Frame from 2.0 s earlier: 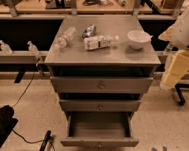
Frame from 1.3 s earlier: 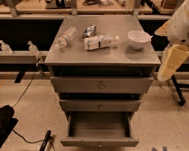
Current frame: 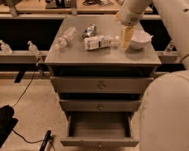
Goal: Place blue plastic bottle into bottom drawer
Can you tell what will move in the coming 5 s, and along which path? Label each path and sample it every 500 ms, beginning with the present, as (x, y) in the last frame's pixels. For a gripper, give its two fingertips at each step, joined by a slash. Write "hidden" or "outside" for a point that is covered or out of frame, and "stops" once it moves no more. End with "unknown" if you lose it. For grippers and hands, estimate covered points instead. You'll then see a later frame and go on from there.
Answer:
plastic bottle with blue and white label: (100, 42) (100, 42) (100, 42) (101, 43) (105, 44) (111, 42) (117, 42) (117, 43) (111, 58) (104, 72) (101, 75)
robot gripper with yellow fingers: (124, 50)/(113, 19) (115, 51)/(105, 25) (110, 55)/(100, 31) (106, 54)/(99, 37) (110, 50)/(105, 37) (116, 48)/(112, 35) (121, 48)/(117, 34) (120, 50)/(119, 36) (113, 64)/(114, 51) (105, 79)/(107, 67) (101, 82)/(105, 70)

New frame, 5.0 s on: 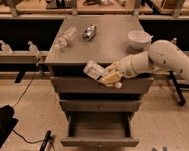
plastic bottle with blue and white label: (101, 75) (104, 88) (105, 95) (104, 97) (104, 99) (110, 108) (111, 112) (113, 117) (115, 122) (116, 123) (116, 123)
robot gripper with yellow fingers: (101, 82)/(105, 70) (104, 95)/(107, 84) (104, 101)/(108, 90) (103, 103)/(107, 92) (102, 105)/(107, 95) (108, 114)/(113, 104) (110, 119)/(115, 108) (113, 123)/(115, 113) (115, 127)/(115, 117) (116, 128)/(118, 118) (116, 128)/(118, 119)

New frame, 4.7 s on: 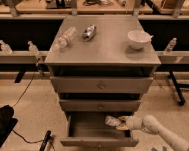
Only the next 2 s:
plastic bottle with blue and white label: (116, 123) (116, 123) (114, 123) (112, 124) (111, 125)
robot gripper with yellow fingers: (116, 128)/(118, 118) (116, 128)/(118, 119) (114, 128)/(116, 119) (112, 128)/(116, 119) (112, 129)/(116, 116)

